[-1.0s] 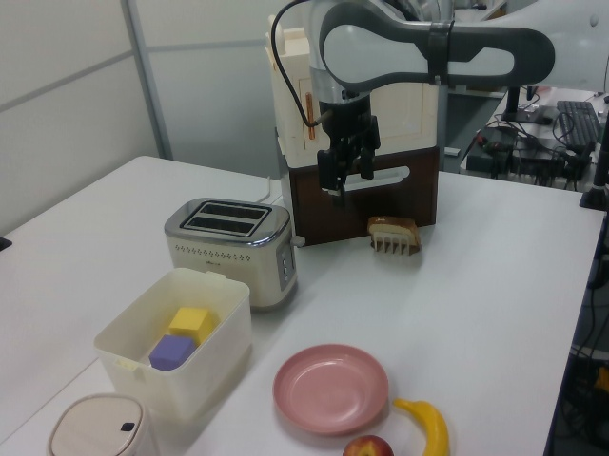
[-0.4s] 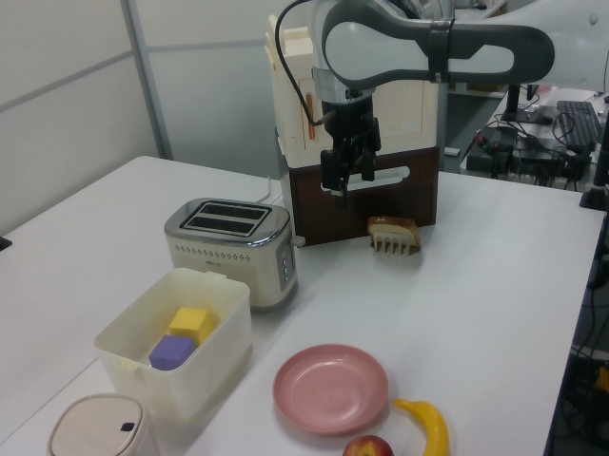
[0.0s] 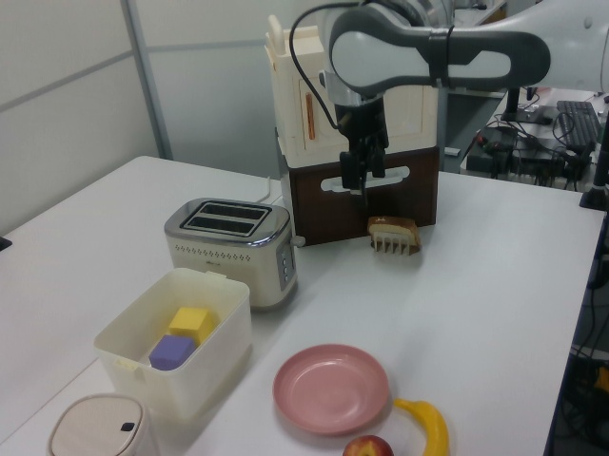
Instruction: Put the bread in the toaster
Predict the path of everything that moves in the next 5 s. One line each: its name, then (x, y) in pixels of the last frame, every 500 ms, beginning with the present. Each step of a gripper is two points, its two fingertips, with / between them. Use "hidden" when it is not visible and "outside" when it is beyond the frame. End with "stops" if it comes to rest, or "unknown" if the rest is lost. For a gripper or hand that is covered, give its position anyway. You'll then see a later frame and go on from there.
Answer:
slice of bread: (394, 236) (394, 236) (394, 236) (394, 236) (394, 236) (394, 235) (385, 221) (337, 189) (297, 163) (259, 154) (226, 174)
gripper: (378, 177)/(361, 204) (396, 179)/(385, 207) (401, 199)/(393, 226) (403, 208)/(398, 223) (403, 208)/(398, 226) (405, 216)/(401, 230) (398, 206)/(398, 210) (360, 175)/(359, 179) (322, 134)/(321, 137) (283, 139)/(281, 142) (245, 165)/(242, 168)

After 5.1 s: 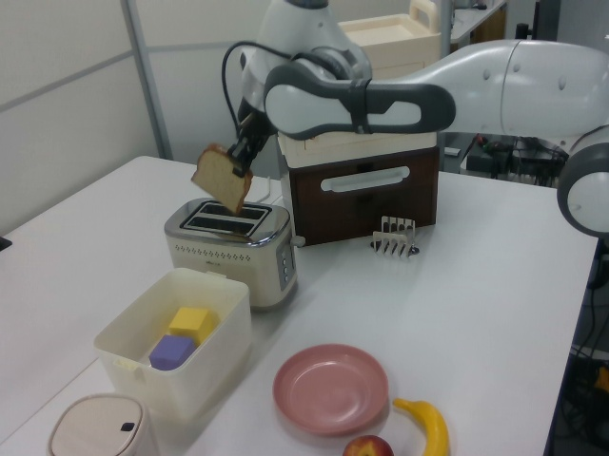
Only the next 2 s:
slice of bread: (223, 178) (219, 194) (224, 209) (220, 226) (218, 231)
gripper: (242, 170)/(239, 172) (236, 187)/(234, 190) (243, 206)/(240, 209) (254, 197)/(235, 217) (259, 198)/(234, 224)

